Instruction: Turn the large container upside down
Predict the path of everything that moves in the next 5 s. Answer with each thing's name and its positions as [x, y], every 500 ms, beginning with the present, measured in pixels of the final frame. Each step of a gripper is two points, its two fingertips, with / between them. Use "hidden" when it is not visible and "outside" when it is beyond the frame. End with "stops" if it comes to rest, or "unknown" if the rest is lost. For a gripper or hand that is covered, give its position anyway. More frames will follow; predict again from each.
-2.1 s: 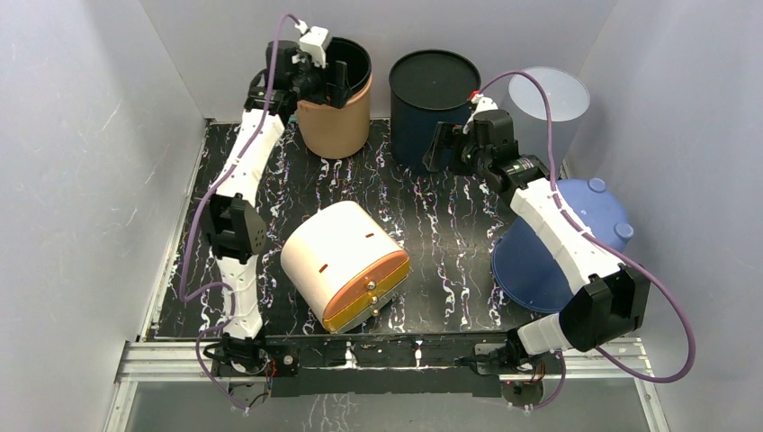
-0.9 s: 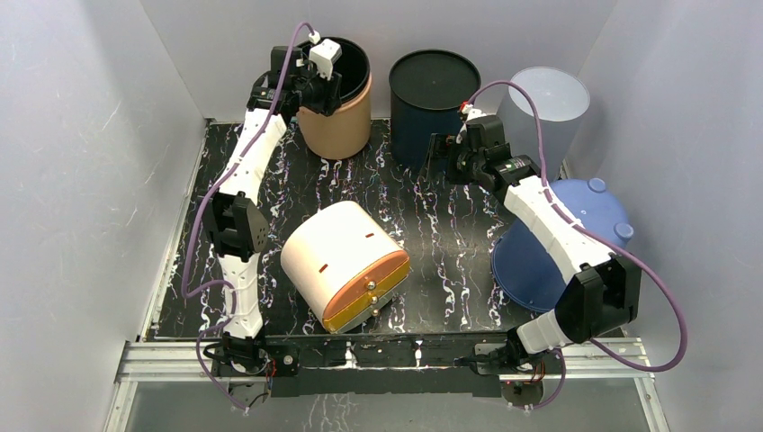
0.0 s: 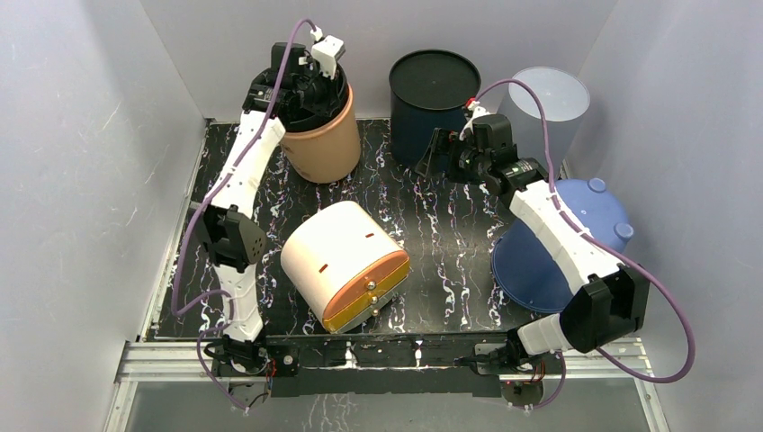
black ribbed bin: [315, 116] [320, 110] [311, 99] [286, 101] [261, 104] [270, 116] [325, 143] [380, 170] [399, 183] [397, 187] [394, 186]
orange bucket: [318, 129] [333, 141] [335, 141] [326, 132] [317, 123] [311, 116] [308, 112] [305, 108] stops
robot's left gripper: [339, 101]/[339, 102] [343, 96]/[344, 96] [329, 65]/[329, 65] [261, 42]/[262, 42] [212, 58]/[213, 58] [261, 81]/[261, 81] [325, 85]/[325, 85] [361, 128]/[361, 128] [363, 143]/[363, 143] [353, 150]/[353, 150] [350, 158]/[350, 158]
robot's right gripper: [417, 168]/[444, 172] [386, 141]/[402, 155] [367, 127]/[383, 142] [369, 133]/[385, 147] [344, 111]/[360, 126] [356, 105]/[372, 123] [465, 102]/[488, 121] [469, 124]/[495, 144] [446, 147]/[470, 164] [426, 158]/[451, 172] [433, 172]/[460, 183]

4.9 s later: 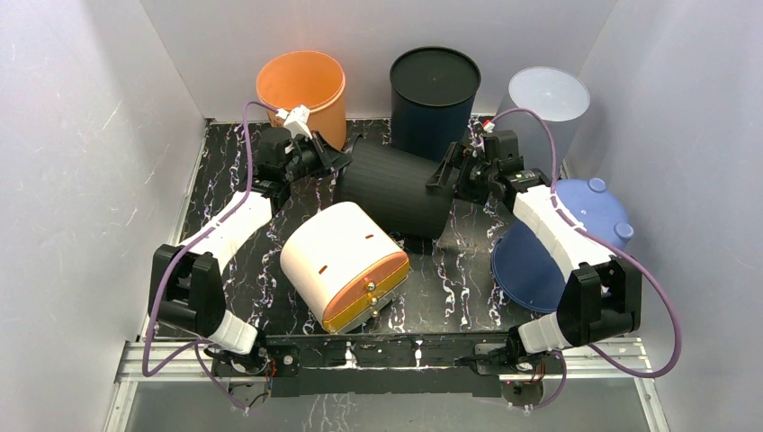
black ribbed bin: [395, 187] [390, 183] [403, 174] [457, 191] [479, 199] [470, 195] stops
blue footed tub: [560, 245] [560, 245] [560, 245] [574, 253] [583, 258] stops
robot's left gripper: [350, 158]/[350, 158] [349, 150]/[349, 150] [363, 144]/[364, 144] [403, 184]/[403, 184] [418, 196]/[420, 196] [400, 158]/[411, 158] [297, 96]/[319, 91] [240, 107]/[254, 88] [260, 115]/[268, 98] [269, 102]/[280, 86] [273, 111]/[278, 106]
robot's right gripper: [428, 182]/[452, 193] [436, 179]/[446, 183] [453, 157]/[460, 161] [445, 113]/[452, 116] [431, 127]/[439, 130] [446, 119]/[471, 123] [454, 125]/[482, 128] [447, 130]/[479, 133] [442, 134]/[473, 137] [438, 138]/[468, 142] [437, 139]/[468, 143]

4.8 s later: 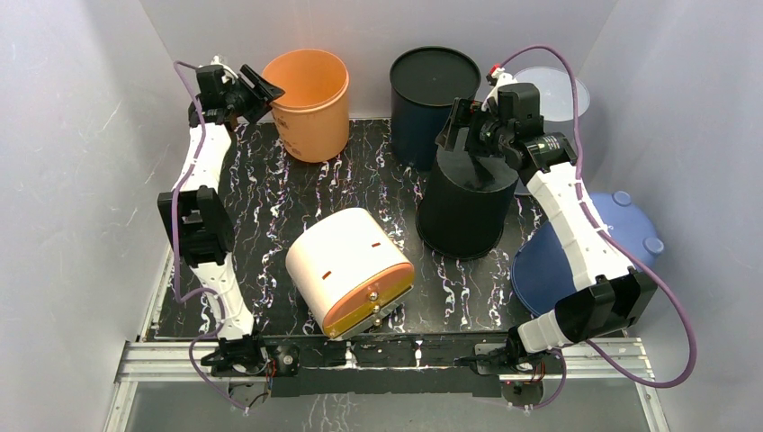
orange bucket: [308, 104] [310, 107] [320, 129] [314, 144] [295, 155] [277, 174] [269, 169] [261, 166] [277, 155] [306, 147] [325, 145]
robot's left gripper: [271, 104]/[281, 91] [272, 117]/[275, 114] [262, 164]/[280, 152] [242, 182]/[264, 169] [205, 182]/[235, 167] [176, 175]/[203, 150] [223, 182]/[238, 154] [252, 171]/[253, 169] [280, 138]/[280, 137] [307, 136]/[307, 135] [286, 167]/[285, 166]

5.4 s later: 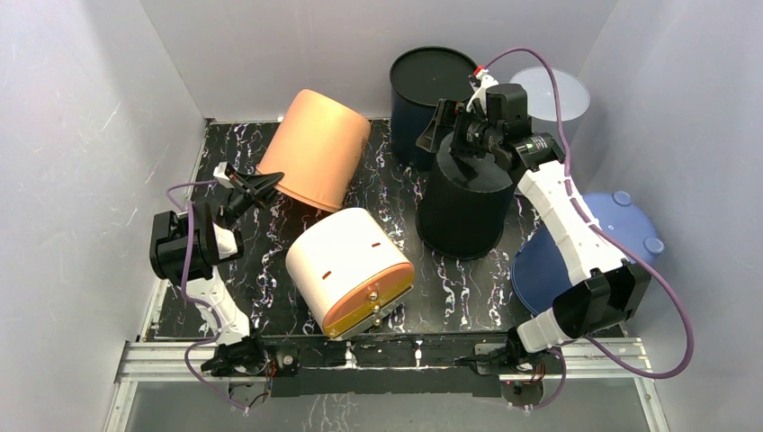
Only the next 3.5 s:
orange bucket: [315, 150] [322, 156] [315, 156] [300, 154] [283, 151] [249, 142] stops
robot's left gripper: [287, 177]/[286, 176] [294, 187]/[294, 186] [294, 206]/[294, 205] [296, 220]/[296, 217] [286, 208]/[286, 205] [258, 213]/[266, 189] [259, 214]/[280, 197] [259, 163]/[286, 151]
robot's right gripper: [418, 141]/[448, 145] [417, 141]/[447, 145] [417, 141]/[447, 145] [417, 141]/[447, 145] [417, 141]/[447, 145] [419, 141]/[449, 144] [420, 140]/[451, 143] [428, 126]/[462, 128]

